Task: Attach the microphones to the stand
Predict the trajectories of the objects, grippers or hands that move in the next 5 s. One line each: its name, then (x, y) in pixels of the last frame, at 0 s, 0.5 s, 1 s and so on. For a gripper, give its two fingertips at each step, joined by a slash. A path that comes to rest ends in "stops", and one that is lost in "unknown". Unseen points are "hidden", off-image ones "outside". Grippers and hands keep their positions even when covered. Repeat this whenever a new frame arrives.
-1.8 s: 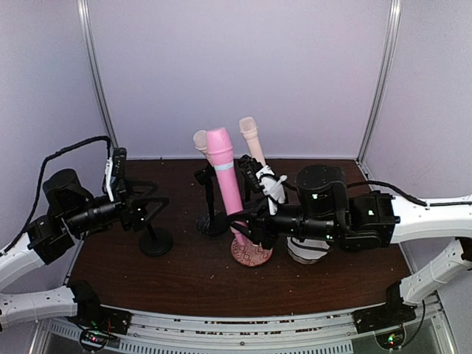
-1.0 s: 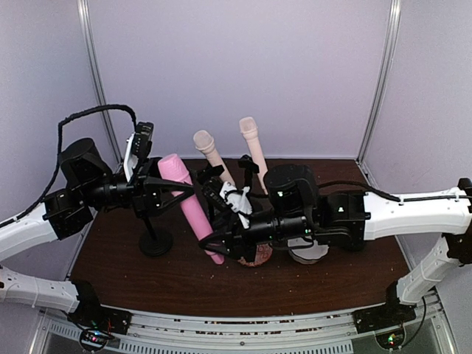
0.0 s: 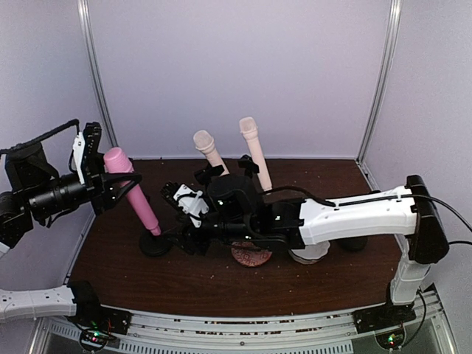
pink microphone: (133, 190) (110, 184) (91, 179) (90, 181) (98, 184) (116, 180) (128, 179) (140, 180) (158, 179) (167, 182) (179, 216)
black microphone stand with round base: (153, 227) (153, 227) (153, 227) (154, 228) (179, 239) (191, 251) (195, 257) stops
left gripper: (141, 177)/(133, 164) (117, 168)/(109, 160) (97, 162)/(89, 157) (94, 163)/(86, 159) (102, 169)/(91, 159) (122, 165)/(111, 155) (134, 165)/(124, 152) (144, 164)/(136, 150) (156, 159)/(153, 146) (163, 161)/(162, 149) (157, 204)/(158, 186)
right gripper: (165, 235)/(164, 230) (150, 229)/(145, 223) (139, 225)/(133, 217) (151, 228)/(147, 220) (175, 241)/(173, 232) (184, 253)/(181, 244) (199, 259)/(196, 249) (204, 255)/(200, 245) (194, 247)/(193, 237) (187, 233)/(191, 226) (212, 252)/(216, 239)

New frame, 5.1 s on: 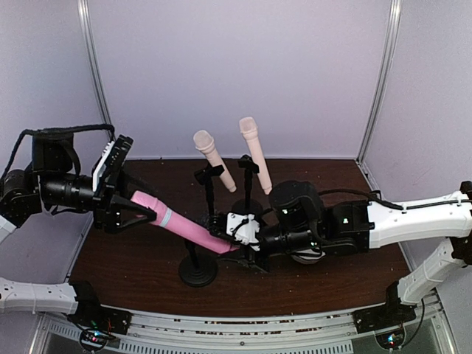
pink microphone: (183, 225) (184, 232) (184, 236) (184, 235) (167, 224) (128, 200) (126, 206) (134, 214) (144, 218) (155, 214) (164, 213)
left gripper: (156, 216)/(156, 196) (158, 230)/(159, 204) (160, 229)/(161, 204) (161, 231)/(161, 209) (144, 221)/(145, 203) (115, 201)/(109, 184) (113, 206)/(107, 190) (120, 212)/(113, 196) (130, 214)/(123, 199) (144, 210)/(136, 197) (155, 208)/(148, 196)
right gripper: (219, 257)/(223, 243) (219, 263)/(223, 248) (219, 265)/(223, 250) (218, 264)/(223, 249) (215, 258)/(220, 249) (206, 259)/(203, 249) (187, 251)/(190, 245) (184, 248)/(189, 242) (183, 242)/(189, 236) (184, 238)/(190, 231) (185, 236)/(191, 230)

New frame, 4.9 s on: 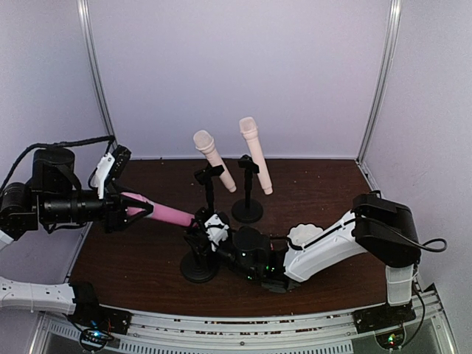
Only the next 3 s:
pink microphone: (162, 212) (173, 213) (185, 217) (189, 218) stops
left gripper: (153, 208)/(145, 195) (167, 209)/(158, 198) (184, 216)/(176, 206) (187, 219)/(179, 209) (182, 223)/(167, 204) (149, 178)/(150, 166) (132, 153)/(139, 145)
right gripper: (184, 237)/(190, 230) (186, 234)/(192, 228) (187, 234)/(194, 228) (184, 249)/(194, 242) (203, 263)/(207, 248) (257, 228)/(251, 210) (291, 196)/(282, 177)

